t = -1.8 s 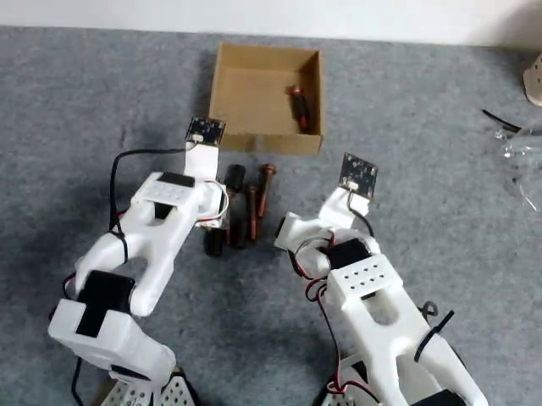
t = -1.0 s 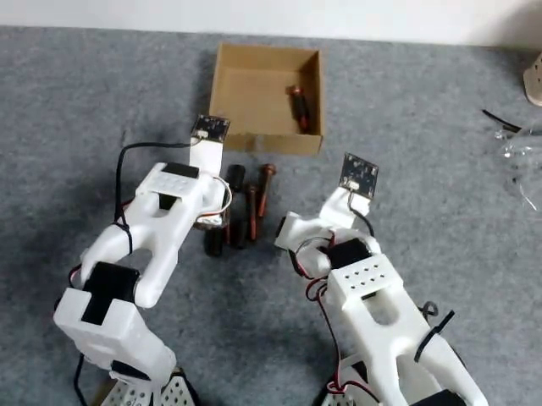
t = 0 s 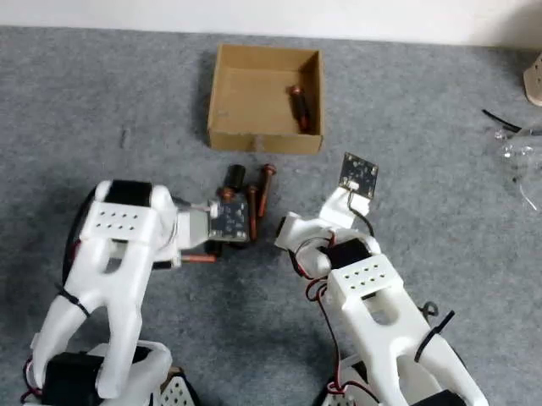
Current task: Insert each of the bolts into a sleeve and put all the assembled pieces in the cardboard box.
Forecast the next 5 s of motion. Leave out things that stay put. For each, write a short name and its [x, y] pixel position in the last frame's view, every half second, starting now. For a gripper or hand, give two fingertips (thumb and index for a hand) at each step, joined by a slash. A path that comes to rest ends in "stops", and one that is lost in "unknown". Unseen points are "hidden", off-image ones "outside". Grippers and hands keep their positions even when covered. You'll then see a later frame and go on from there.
copper bolt: [181, 257] [179, 249] [177, 240] [175, 233] [175, 233] [175, 233] [175, 233] [176, 233] [180, 233] [160, 209] [141, 186]
left gripper: [169, 252]/[169, 261] [169, 243]/[169, 259] [169, 234]/[170, 257] [163, 220]/[168, 245] [143, 197]/[162, 208] [159, 211]/[182, 226] [161, 225]/[184, 226] [165, 236]/[185, 227] [174, 233]/[184, 226] [156, 211]/[167, 206] [138, 190]/[150, 185]
right gripper: [282, 222]/[296, 220] [280, 218]/[294, 216] [279, 214]/[293, 213] [278, 211]/[292, 210] [278, 211]/[292, 210] [278, 211]/[292, 210] [278, 211]/[292, 210] [278, 211]/[292, 210] [278, 211]/[292, 210] [283, 211]/[297, 209] [289, 212]/[302, 208]

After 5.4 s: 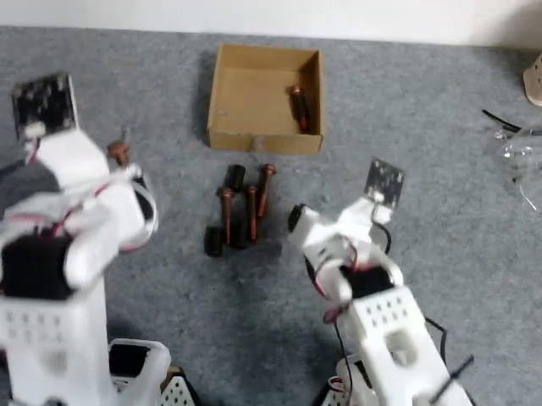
copper bolt: [126, 167] [153, 180] [176, 190] [192, 197] [207, 203] [214, 213] [218, 218] [217, 217] [218, 220] [219, 223] [215, 220]
black sleeve: [302, 211] [273, 226] [253, 239] [244, 248] [235, 257] [236, 259] [237, 259] [235, 258] stops
left gripper: [124, 173]/[136, 169] [152, 187]/[164, 185] [175, 197]/[188, 197] [192, 201]/[206, 202] [209, 206]/[224, 208] [213, 216]/[227, 219] [215, 222]/[229, 225] [213, 221]/[228, 223] [215, 225]/[230, 228] [217, 228]/[231, 232] [213, 224]/[227, 227]
right gripper: [293, 212]/[307, 207] [264, 230]/[277, 220] [244, 244]/[256, 231] [235, 254]/[248, 241] [227, 264]/[240, 250] [228, 268]/[242, 253] [229, 270]/[242, 254] [229, 270]/[242, 251] stops

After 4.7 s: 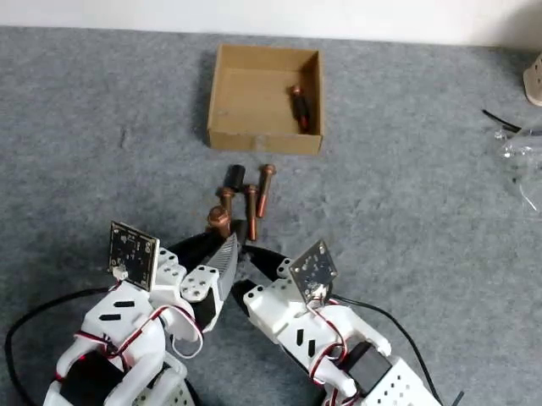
copper bolt: [223, 226] [217, 222] [224, 227] [230, 233] [231, 236] [234, 249] [235, 249] [235, 249] [242, 228] [252, 208] [261, 188]
black sleeve: [240, 255] [239, 255] [240, 255] hidden hidden [235, 253] [235, 252] [235, 252] [243, 232] [252, 213] [262, 193]
left gripper: [220, 231]/[235, 233] [215, 226]/[229, 229] [221, 232]/[235, 235] [227, 241]/[241, 244] [224, 241]/[250, 246] [204, 236]/[276, 249] [157, 217]/[229, 212] [153, 206]/[161, 212] [148, 204]/[155, 206] [137, 203]/[144, 205] [125, 201]/[132, 204]
right gripper: [227, 271]/[244, 248] [228, 271]/[244, 248] [228, 269]/[244, 249] [228, 264]/[244, 248] [228, 261]/[244, 247] [227, 257]/[244, 246] [228, 255]/[245, 245] [228, 255]/[245, 245] [235, 236]/[253, 223] [244, 216]/[262, 206] [253, 197]/[271, 189]

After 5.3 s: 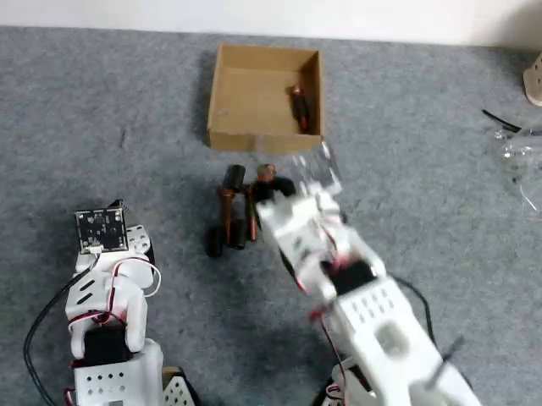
copper bolt: [267, 177] [268, 114] [276, 100] hidden [280, 99] [290, 98] hidden hidden [285, 135] stops
black sleeve: [268, 182] hidden hidden hidden hidden hidden hidden hidden [288, 137] stops
cardboard box: [266, 99] [266, 99] [266, 99] [266, 99] [266, 99] [266, 99] [268, 101] [271, 105] [277, 108] stops
copper bolt with black sleeve: [300, 108] hidden hidden hidden hidden hidden hidden hidden hidden [311, 111] [311, 111]
left gripper: [119, 200]/[125, 203] [119, 200]/[125, 203] [118, 197]/[124, 200] [117, 195]/[124, 199] [117, 194]/[124, 198] [117, 194]/[124, 198] [117, 194]/[124, 198] [118, 194]/[124, 198] [118, 194]/[124, 198] [122, 193]/[128, 196] [126, 192]/[131, 195]
right gripper: [258, 185]/[277, 179] [261, 120]/[279, 115] [270, 106]/[287, 102] [271, 116]/[289, 112] [273, 107]/[291, 103] [283, 106]/[301, 103] [285, 115]/[307, 113] [285, 120]/[314, 118] [295, 99]/[336, 97] [306, 71]/[364, 70] [324, 35]/[407, 39]
hand: outside outside outside outside outside [387, 403]/[412, 397] [364, 393]/[409, 400] [341, 383]/[406, 403] outside outside outside

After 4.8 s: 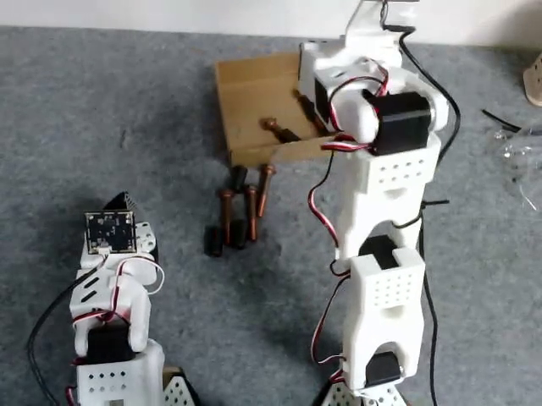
left gripper: [125, 192]/[130, 195] [126, 192]/[131, 195] [126, 192]/[131, 195] [126, 192]/[131, 195] [126, 192]/[131, 195] [126, 192]/[131, 195] [126, 193]/[131, 196] [126, 195]/[132, 198] [127, 195]/[133, 199] [133, 191]/[139, 194] [138, 187]/[145, 189]
right gripper: [313, 47]/[383, 48] [341, 17]/[443, 25] [407, 41]/[534, 49] [414, 163]/[532, 163] [391, 230]/[494, 227] [341, 224]/[416, 224] [319, 238]/[379, 234] [307, 255]/[365, 246] [299, 267]/[354, 256] [302, 261]/[358, 252] [305, 256]/[361, 248]

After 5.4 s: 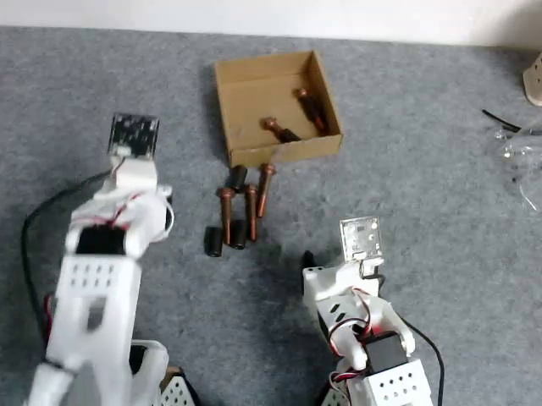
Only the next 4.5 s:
left gripper: [142, 184]/[150, 185] [194, 203]/[203, 205] [192, 212]/[204, 214] [128, 207]/[139, 205] [125, 206]/[136, 204] stops
right gripper: [307, 251]/[364, 245] [307, 251]/[364, 245] [309, 250]/[365, 245] [299, 277]/[352, 263] [270, 258]/[320, 247] [231, 239]/[271, 235] [224, 238]/[255, 236] [226, 238]/[251, 236] [228, 234]/[246, 233] [224, 222]/[243, 222]

